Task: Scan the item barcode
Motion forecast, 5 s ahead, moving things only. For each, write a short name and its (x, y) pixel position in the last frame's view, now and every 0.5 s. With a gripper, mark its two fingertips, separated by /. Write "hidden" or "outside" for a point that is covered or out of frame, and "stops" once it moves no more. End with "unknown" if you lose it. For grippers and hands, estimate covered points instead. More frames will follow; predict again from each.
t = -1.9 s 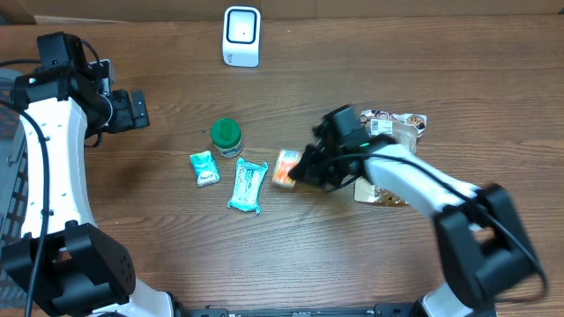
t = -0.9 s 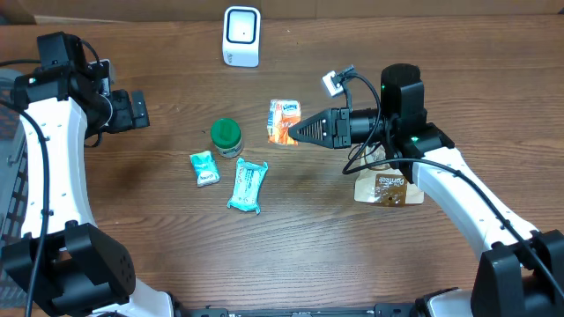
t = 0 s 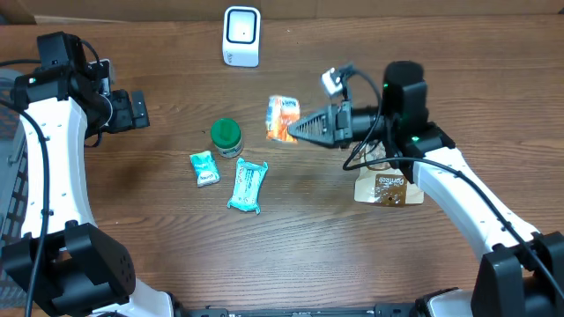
orange tissue pack: (283, 119) (291, 80) (263, 40) (248, 22) (251, 32) hidden (336, 70) (356, 113) (354, 147) (351, 153) (350, 153)
robot's right gripper: (290, 133)/(290, 133) (297, 85)/(297, 85) (258, 17)/(258, 17) (247, 28)/(247, 28) (257, 33)/(257, 33) (266, 22)/(266, 22) (338, 77)/(338, 77) (365, 126)/(365, 126) (374, 147)/(393, 153) (373, 127)/(411, 140) (252, 178)/(276, 181)

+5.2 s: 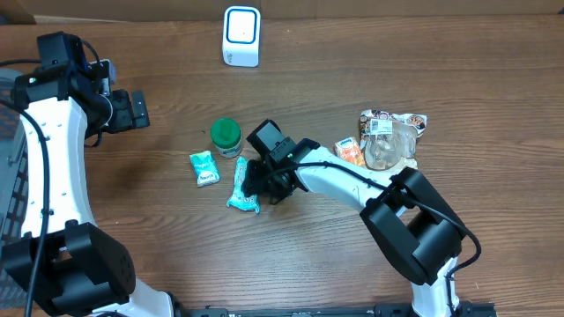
large teal wipes packet: (247, 185) (277, 166) (308, 147) (312, 146) (308, 150) (307, 151) (312, 145) (316, 140) (317, 142) (315, 144) (305, 142)
robot's right gripper: (246, 191)/(259, 192) (323, 151)/(323, 151) (316, 150)/(323, 139) (324, 123)/(338, 119) (308, 174)/(318, 175) (273, 156)/(286, 148) (294, 122)/(310, 118) (318, 124)/(339, 122) (325, 118)/(352, 111) (320, 136)/(338, 131) (318, 145)/(318, 145)

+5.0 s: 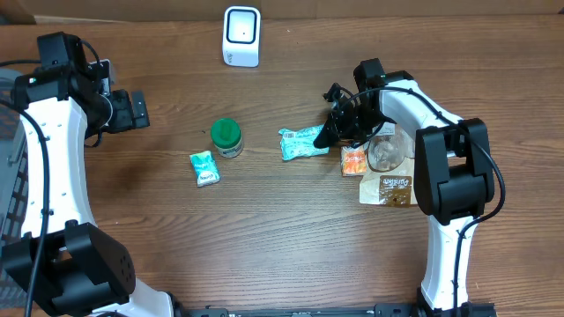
large teal wipes packet: (305, 142) (300, 130) (311, 116) (301, 101) hidden (253, 4) (251, 11) (250, 15) (251, 13) (285, 43) (328, 81)
robot's right gripper: (318, 145)/(318, 145) (315, 133)/(315, 133) (328, 124)/(328, 124) (323, 136)/(323, 136) (293, 51)/(293, 51) (276, 2)/(276, 2) (261, 20)/(261, 20) (260, 13)/(260, 13) (260, 13)/(260, 13) (269, 25)/(269, 25) (333, 95)/(333, 95)

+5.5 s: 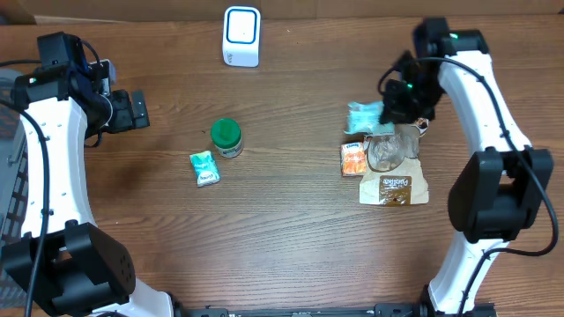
large teal wipes packet: (370, 119) (382, 137) (367, 134) stops
green-lidded jar: (227, 138) (227, 138) (227, 138) (227, 138) (227, 138) hidden hidden hidden hidden (257, 143) (265, 144)
brown and beige snack pouch: (394, 158) (396, 169) (400, 171) stops
robot's right gripper: (384, 122)/(385, 122) (387, 134)/(425, 146) (382, 110)/(422, 122) (273, 120)/(313, 115) (221, 119)/(255, 97) (220, 138)/(245, 110) (208, 144)/(232, 117) (211, 144)/(229, 123) (225, 142)/(242, 125) (243, 144)/(267, 132) (248, 134)/(275, 121)

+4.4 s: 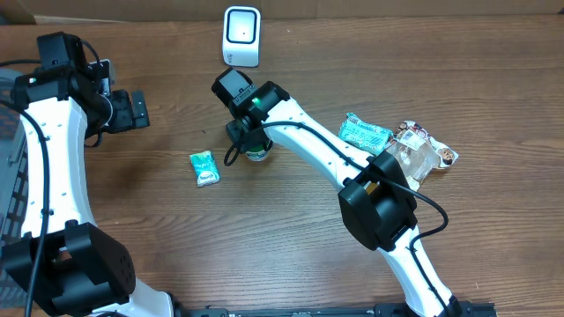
green-lidded jar: (256, 143) (265, 144) (265, 144) (267, 144) (269, 142) (268, 136) (262, 128) hidden hidden hidden (251, 10)
robot's right gripper: (243, 143)/(264, 130) (253, 143)/(279, 131) (243, 142)/(271, 119) (250, 150)/(274, 124) (260, 146)/(280, 128) (262, 142)/(280, 129) (233, 101)/(254, 92) (269, 33)/(289, 27) outside (253, 6)/outside (250, 27)/(256, 6)

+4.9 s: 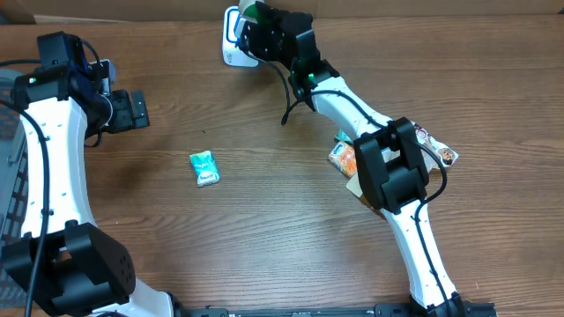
large teal wipes packet: (362, 134) (362, 134) (362, 134) (362, 134) (362, 134) (364, 134) (371, 139) stops
green-lidded jar: (251, 10) (249, 9) (246, 9) (268, 36) (301, 98) (327, 108) (352, 104) (357, 104) stops
robot's right gripper: (250, 29)/(257, 7) (250, 26)/(254, 5) (246, 28)/(252, 6) (266, 45)/(281, 23) (299, 108)/(314, 93) (318, 110)/(333, 96) (348, 105)/(365, 94) (345, 100)/(378, 82) (286, 82)/(315, 80) (229, 144)/(257, 129) (212, 135)/(236, 127)

